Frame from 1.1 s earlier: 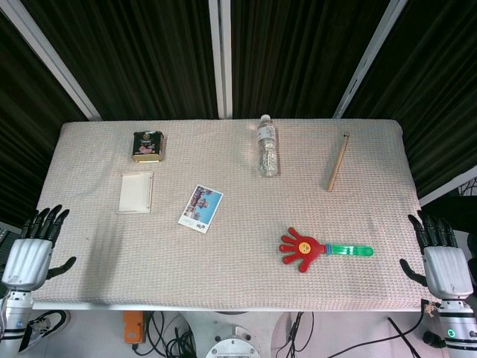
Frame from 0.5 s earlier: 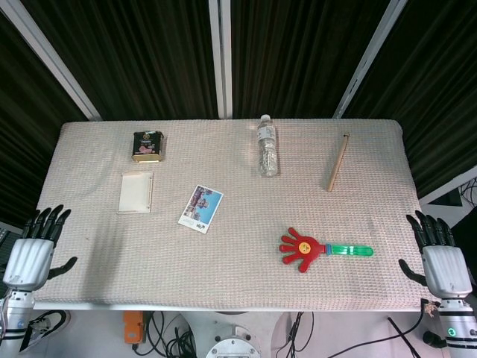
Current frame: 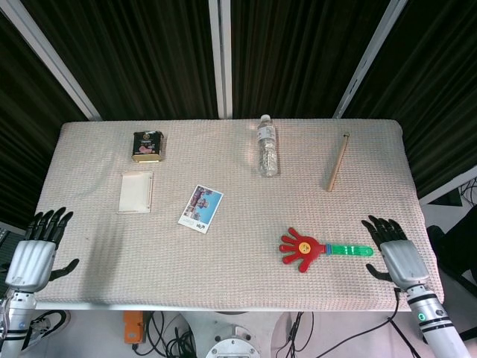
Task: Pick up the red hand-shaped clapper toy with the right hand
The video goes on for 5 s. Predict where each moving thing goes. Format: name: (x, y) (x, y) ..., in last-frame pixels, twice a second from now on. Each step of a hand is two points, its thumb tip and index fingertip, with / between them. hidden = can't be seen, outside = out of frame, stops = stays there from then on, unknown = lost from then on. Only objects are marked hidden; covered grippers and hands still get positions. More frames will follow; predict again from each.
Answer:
red hand-shaped clapper toy: (322, 250) (322, 250) (322, 250) (323, 250) (323, 248) (322, 238) (330, 220) (336, 204) (335, 201) (346, 207) (349, 193)
right robot hand: (367, 265)/(362, 221) (333, 261)/(323, 221) (322, 257)/(314, 231) (322, 255)/(316, 238) (324, 251)/(319, 238) (321, 242)/(318, 230) (329, 227)/(330, 214) (341, 216)/(346, 199) (339, 213)/(343, 196) (342, 212)/(342, 199) (346, 201)/(348, 188)

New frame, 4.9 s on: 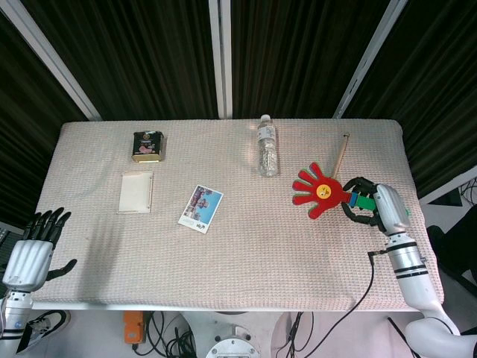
red hand-shaped clapper toy: (344, 197) (376, 170) (347, 190) (344, 207) (351, 188) (369, 189) (336, 213) (329, 214) (283, 215) (270, 229) (270, 233)
right robot hand: (342, 203)/(344, 189) (365, 193)/(370, 183) (350, 206)/(350, 186) (343, 213)/(342, 199) (351, 203)/(352, 185) (354, 208)/(357, 195) (339, 218)/(337, 203) (327, 218)/(325, 206) (284, 220)/(282, 208) (283, 230)/(280, 203) (300, 232)/(299, 181)

